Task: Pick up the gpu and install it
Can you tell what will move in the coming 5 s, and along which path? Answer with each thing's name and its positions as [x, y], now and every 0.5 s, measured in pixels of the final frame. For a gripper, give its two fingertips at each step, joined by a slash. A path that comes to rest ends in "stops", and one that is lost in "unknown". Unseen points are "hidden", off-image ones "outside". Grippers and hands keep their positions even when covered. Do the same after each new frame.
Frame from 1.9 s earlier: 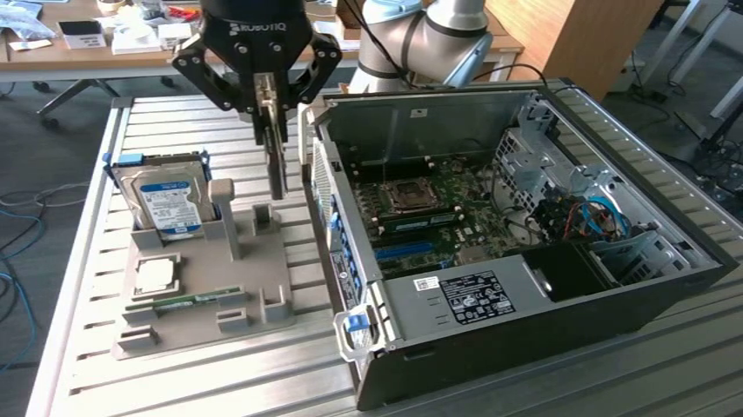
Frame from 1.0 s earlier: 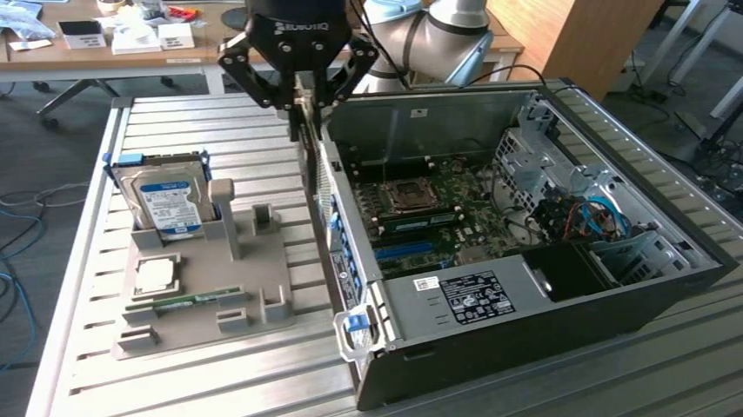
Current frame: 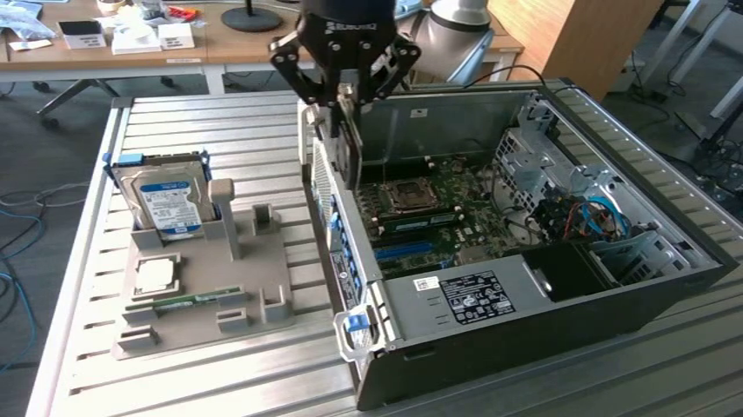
graphics card: [347, 136] [366, 133] [385, 131] [404, 130] [421, 128] [437, 126] [452, 123] [464, 121] [476, 120] [488, 118] [497, 117]
gripper: [348, 133]/[332, 135] [367, 131]/[352, 132] [386, 129]/[371, 130] [404, 127]/[389, 129] [420, 126]/[406, 127] [436, 124]/[422, 125] [452, 122]/[438, 124] [467, 121]/[454, 122] [483, 119]/[470, 120] [497, 118]/[484, 119] [509, 117]/[496, 118]

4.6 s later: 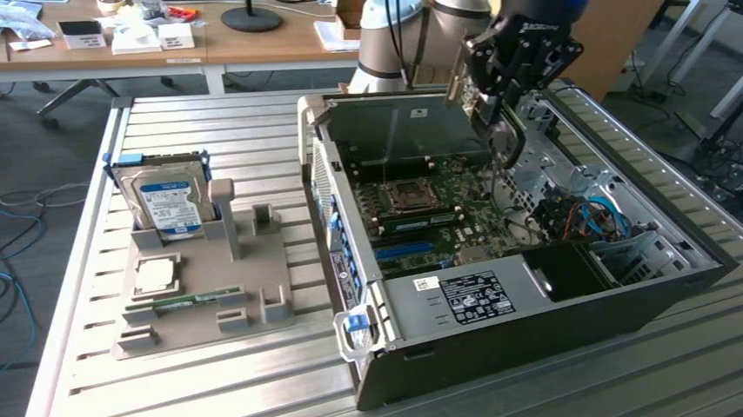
graphics card: [490, 118] [499, 117] [508, 115] [518, 114] [526, 113] [532, 112] stops
gripper: [499, 117]/[487, 119] [511, 116]/[499, 117] [521, 115]/[508, 117] [529, 115]/[517, 116] [537, 114]/[525, 115] [544, 113]/[532, 114] [549, 112]/[537, 114] stops

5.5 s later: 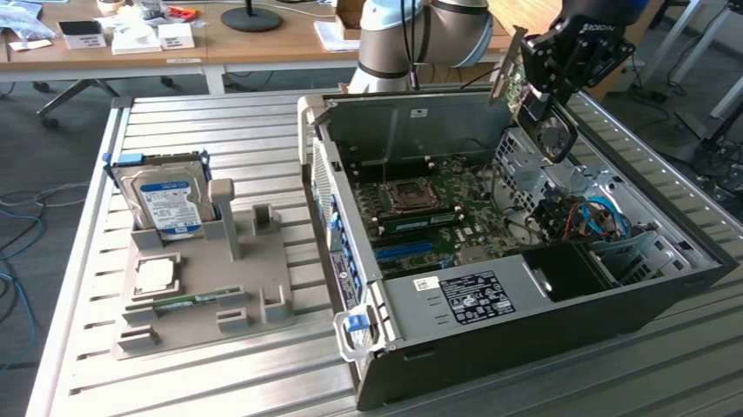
graphics card: [537, 110] [537, 110] [534, 110] [531, 110] [528, 110] [525, 111] [522, 111] [520, 112] stops

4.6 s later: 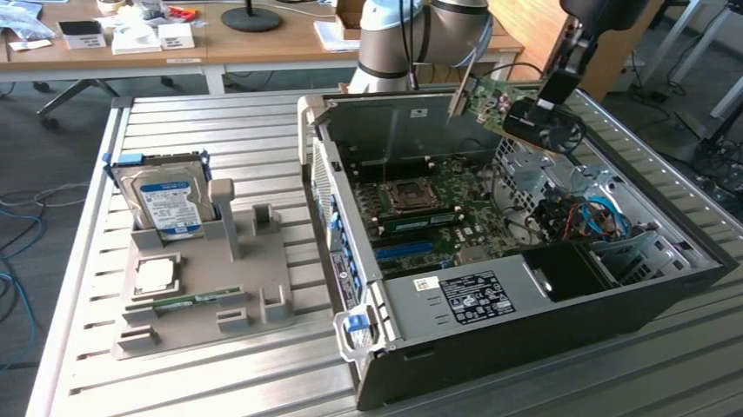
graphics card: [517, 114] [515, 114] [514, 115] [513, 116] [512, 117] [512, 119] [512, 121] [512, 122] stops

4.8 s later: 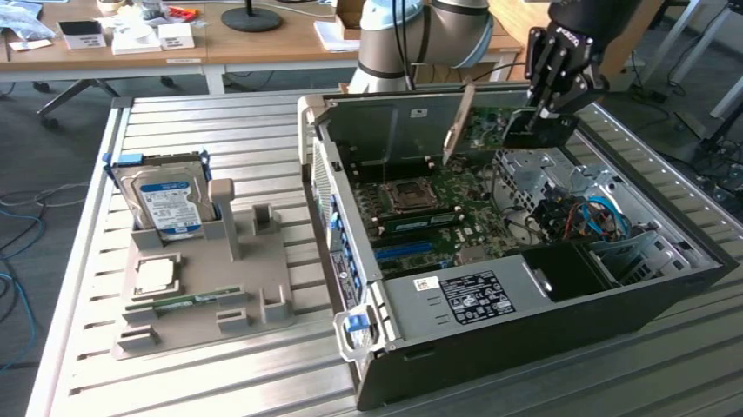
graphics card: [510, 126] [508, 128] [506, 129] [504, 131] [501, 133] [498, 136] [495, 138] [492, 141] [490, 143] [489, 146] [487, 149]
gripper: [529, 120]/[535, 129] [526, 122]/[531, 131] [526, 122]/[531, 131] [523, 125]/[528, 133] [518, 129]/[523, 137] [511, 133]/[516, 142] [510, 134]/[515, 143] [509, 134]/[514, 143] [507, 136]/[512, 145] [506, 138]/[511, 147] [504, 143]/[510, 152]

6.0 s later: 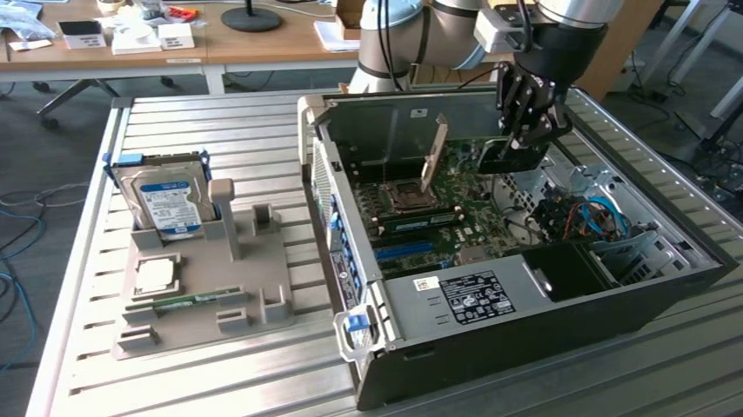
graphics card: [484, 155] [483, 159] [482, 163] [480, 167] [479, 169] [479, 169] [478, 171] [476, 174] [474, 177] [472, 180] [470, 183]
gripper: [502, 148]/[507, 157] [501, 150]/[506, 159] [499, 155]/[504, 164] [497, 161]/[502, 169] [496, 162]/[501, 171] [496, 162]/[501, 171] [495, 164]/[500, 173] [495, 165]/[500, 174] [493, 166]/[497, 175] [490, 169]/[494, 178] [487, 175]/[492, 184]

